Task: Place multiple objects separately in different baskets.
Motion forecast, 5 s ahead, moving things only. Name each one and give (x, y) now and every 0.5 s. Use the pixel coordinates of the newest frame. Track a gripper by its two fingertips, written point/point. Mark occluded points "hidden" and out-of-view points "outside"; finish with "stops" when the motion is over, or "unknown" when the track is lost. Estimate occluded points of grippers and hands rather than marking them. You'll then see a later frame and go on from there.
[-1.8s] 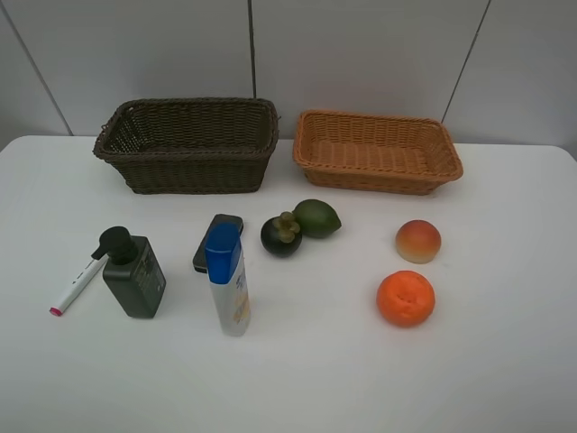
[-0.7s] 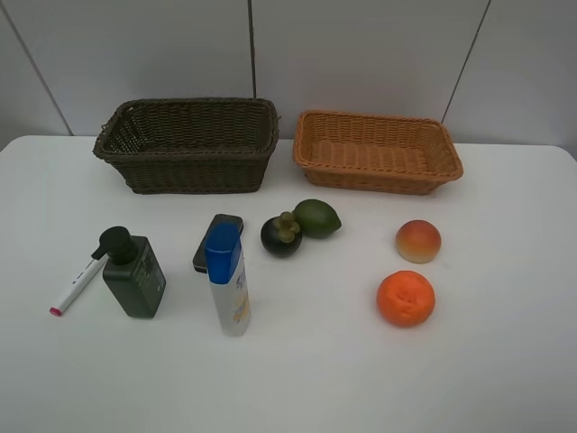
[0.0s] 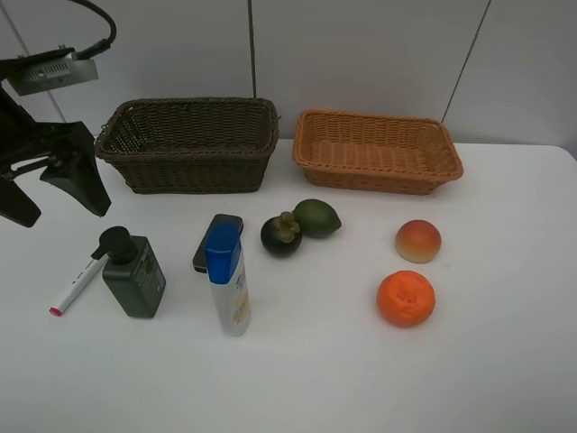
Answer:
dark green pump bottle: (132, 273) (132, 274) (132, 274) (133, 274) (127, 206) (122, 136) (129, 114) (145, 132) (152, 141) (157, 147) (157, 147)
left gripper: (32, 226)/(103, 215) (57, 243)/(126, 236) (82, 261)/(148, 257) (107, 278)/(171, 278) (107, 207)/(160, 207) (107, 131)/(148, 133) (112, 101)/(151, 100) (122, 107)/(166, 100) (83, 143)/(140, 135) (31, 189)/(103, 183) (36, 246)/(98, 254)

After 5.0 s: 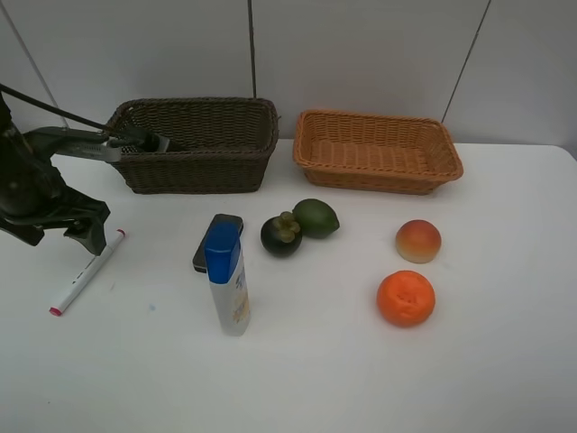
white marker with red ends: (87, 272) (89, 273) (91, 273) (99, 211) (132, 116) (166, 117) (188, 149) (188, 149) hidden hidden hidden
left gripper: (34, 244)/(98, 253) (57, 258)/(99, 264) (80, 271)/(100, 274) (91, 214)/(108, 216) (124, 114)/(139, 113) (137, 92)/(169, 84) (132, 102)/(184, 84) (141, 143)/(202, 137) (161, 194)/(228, 201) (177, 223)/(247, 230) (199, 248)/(271, 260)

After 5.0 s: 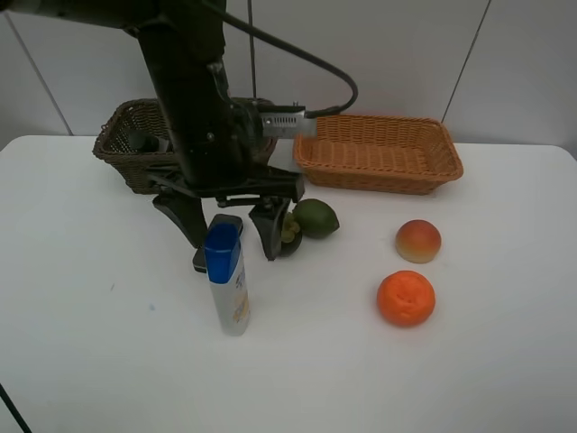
white bottle with blue cap: (228, 280) (228, 280) (228, 280) (231, 267) (247, 205) (262, 144) (208, 105) (201, 113) (198, 128) (196, 138) (198, 138)
left gripper: (199, 248)/(271, 260) (197, 259)/(270, 282) (196, 271)/(268, 305) (201, 270)/(267, 300) (219, 203)/(268, 223) (237, 137)/(269, 146) (188, 104)/(213, 105) (172, 103)/(224, 99) (176, 139)/(237, 133) (175, 191)/(237, 185) (171, 240)/(228, 240)

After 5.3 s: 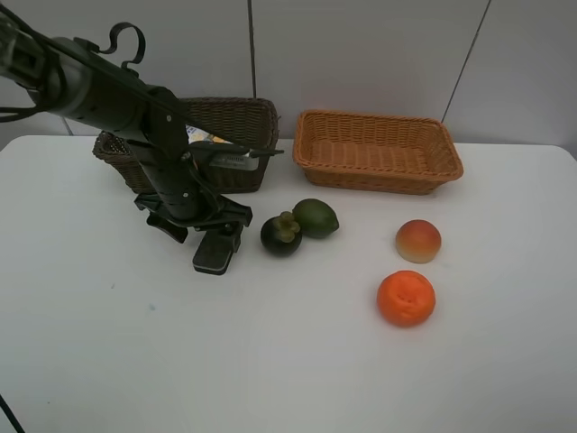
black and blue board eraser: (218, 244) (218, 244) (211, 242) (215, 175) (179, 107) (185, 120) (223, 136) (244, 145) stops
left gripper: (181, 242)/(234, 251) (185, 244)/(237, 253) (191, 244)/(225, 252) (195, 176)/(231, 181) (163, 110)/(194, 111) (136, 109)/(184, 112) (80, 132)/(144, 137) (28, 182)/(92, 183) (0, 233)/(50, 227) outside outside

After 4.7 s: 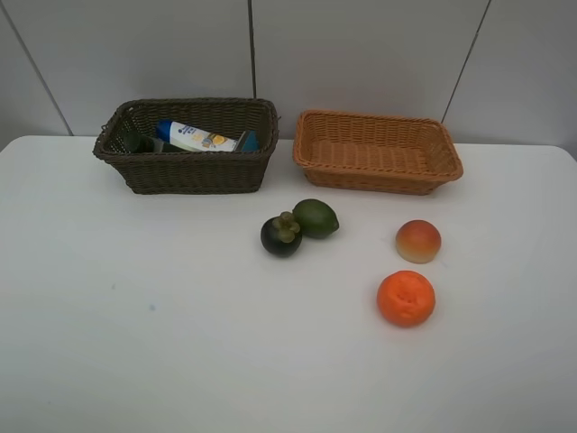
red-yellow peach: (418, 241) (418, 241) (418, 241) (418, 241) (418, 241) (418, 241) (418, 241) (419, 242) (424, 208) (430, 132) (417, 150)
right gripper: outside outside outside outside (492, 219)/(574, 229) (438, 232)/(507, 235) (392, 247)/(450, 244) (392, 257)/(443, 251) (402, 220)/(445, 214) (409, 138)/(451, 136) (405, 145)/(455, 146)

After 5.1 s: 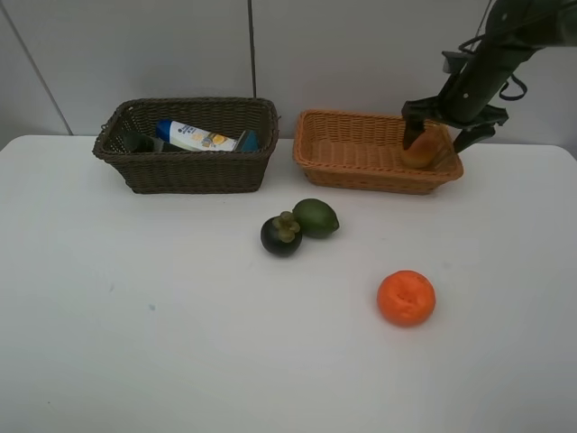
orange tangerine: (406, 298) (406, 298) (406, 298) (403, 305) (402, 308) (407, 306) (402, 268) (392, 167) (387, 142) (364, 154) (361, 154)
right gripper: (405, 149)/(456, 152) (376, 153)/(435, 152) (396, 272)/(459, 253) (381, 299)/(442, 277) (374, 315)/(433, 291) (378, 323)/(435, 296) (372, 289)/(430, 261) (362, 179)/(418, 161) (373, 138)/(423, 134) (353, 153)/(407, 146) (303, 175)/(357, 157)

